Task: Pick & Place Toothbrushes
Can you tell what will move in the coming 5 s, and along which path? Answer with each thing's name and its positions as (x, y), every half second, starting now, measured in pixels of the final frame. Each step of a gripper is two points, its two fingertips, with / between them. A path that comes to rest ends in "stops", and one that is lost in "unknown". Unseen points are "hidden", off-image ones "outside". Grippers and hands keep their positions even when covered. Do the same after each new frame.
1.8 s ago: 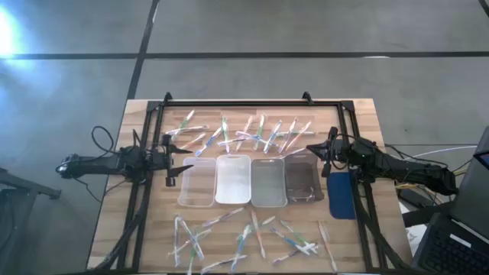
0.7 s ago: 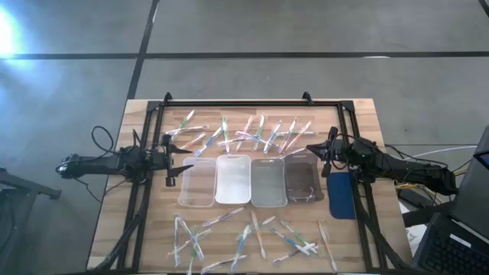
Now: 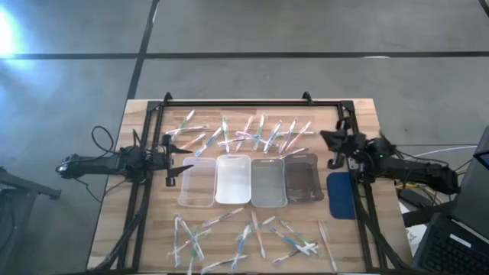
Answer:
robot's right gripper: (321, 130)/(321, 130) (304, 120)/(304, 120) (297, 131)/(297, 131) (298, 145)/(298, 145) (292, 151)/(292, 151) (299, 175)/(299, 175) (308, 187)/(308, 187) (311, 200)/(311, 200) (325, 224)/(325, 224) (331, 233)/(332, 233) (329, 240)/(335, 236)

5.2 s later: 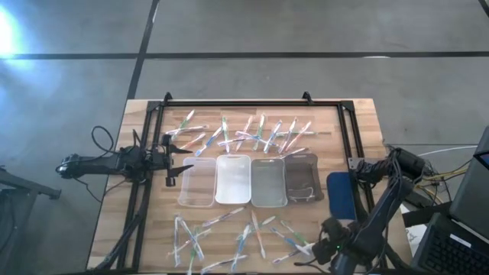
orange wrapped toothbrush: (327, 246) hidden (327, 246) (326, 245) (329, 233) (326, 211) (315, 191) (310, 179) (308, 176) (306, 177) (304, 178)
robot's right gripper: (325, 246)/(334, 241) (324, 249)/(332, 244) (326, 248)/(331, 245) (330, 245)/(331, 245) (334, 236)/(335, 235) (326, 211)/(328, 210) (314, 190)/(315, 189) (309, 177)/(311, 175) (307, 174)/(308, 172) (305, 176)/(306, 175) (303, 178)/(304, 177)

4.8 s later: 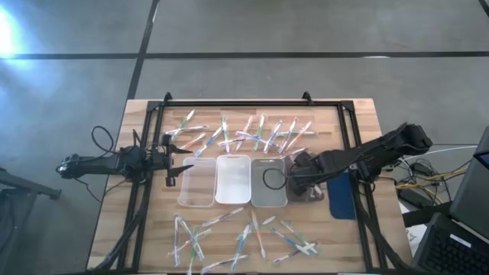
robot's right gripper: (304, 177)/(305, 176) (300, 181)/(302, 179) (301, 183)/(302, 183) (300, 185)/(301, 184) (299, 187)/(301, 186) (294, 189)/(299, 185) (296, 187)/(301, 182) (296, 177)/(300, 173) (298, 143)/(299, 141) (300, 108)/(300, 107) (290, 59)/(290, 59)

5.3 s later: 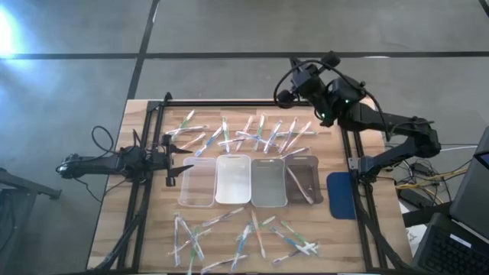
robot's right gripper: (290, 57)/(290, 57) (275, 88)/(275, 88) (263, 120)/(263, 120) (272, 157)/(272, 157) (277, 191)/(277, 191) (285, 224)/(285, 224) (291, 238)/(291, 238) (290, 244)/(293, 239) (291, 251)/(296, 242) (290, 248)/(295, 241) (290, 245)/(292, 241)

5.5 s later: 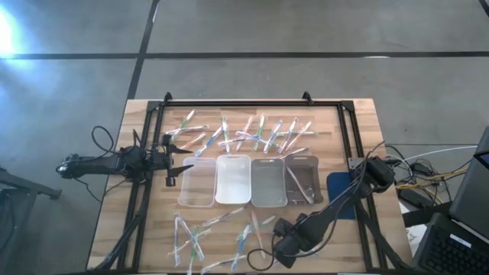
blue wrapped toothbrush: (290, 241) (282, 229) (272, 203) (267, 185) (267, 176) (267, 178) (267, 180) (268, 181) (270, 186) stops
robot's right gripper: (290, 245)/(291, 245) (282, 238)/(282, 237) (273, 205)/(273, 204) (268, 186)/(268, 186) (268, 179)/(269, 178) (268, 180)/(269, 180) (268, 182)/(269, 181) (269, 184)/(270, 184) (270, 186)/(271, 185) (265, 189)/(270, 185) (271, 183)/(275, 179)

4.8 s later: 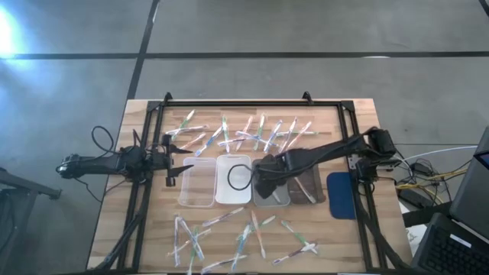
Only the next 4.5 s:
robot's right gripper: (268, 185)/(274, 180) (283, 178)/(284, 177) (301, 177)/(301, 177) (296, 182)/(296, 182) (290, 186)/(290, 186) (295, 181)/(295, 181) (304, 166)/(304, 166) (320, 150)/(320, 150) (305, 146)/(305, 146) (300, 149)/(300, 149)

